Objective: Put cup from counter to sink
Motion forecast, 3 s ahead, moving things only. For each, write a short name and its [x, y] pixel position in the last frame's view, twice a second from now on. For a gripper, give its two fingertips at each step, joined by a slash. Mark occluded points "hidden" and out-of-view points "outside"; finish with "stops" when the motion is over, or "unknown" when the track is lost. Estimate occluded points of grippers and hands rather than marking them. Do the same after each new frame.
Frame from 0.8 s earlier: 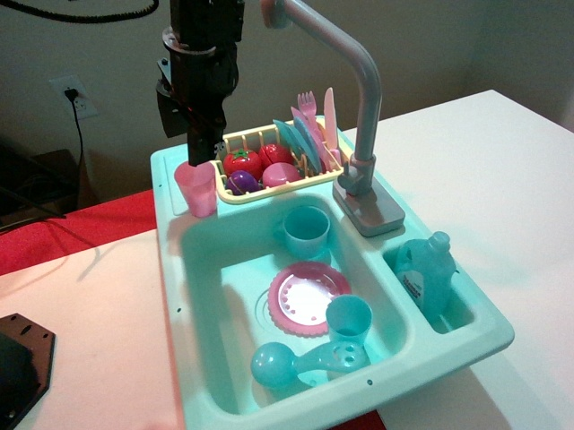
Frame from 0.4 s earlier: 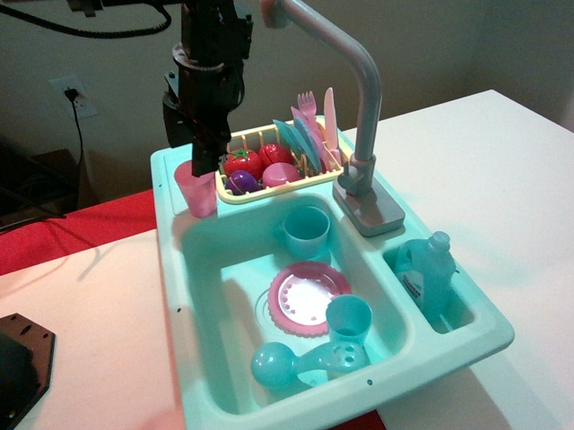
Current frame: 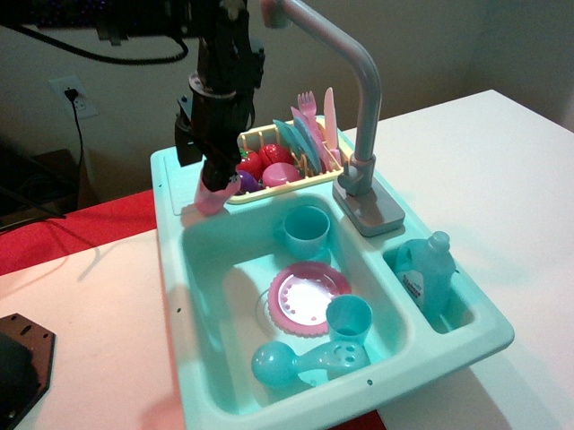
pink plastic cup: [215, 189] [223, 185] [230, 182] [238, 178] [251, 218] [254, 250] [248, 260]
black robot gripper: [187, 165]/[213, 190] [202, 166]/[222, 185] [216, 167]/[231, 180] [230, 167]/[240, 175] [243, 209]/[250, 216] [244, 242]/[252, 249] [236, 245]/[246, 256]

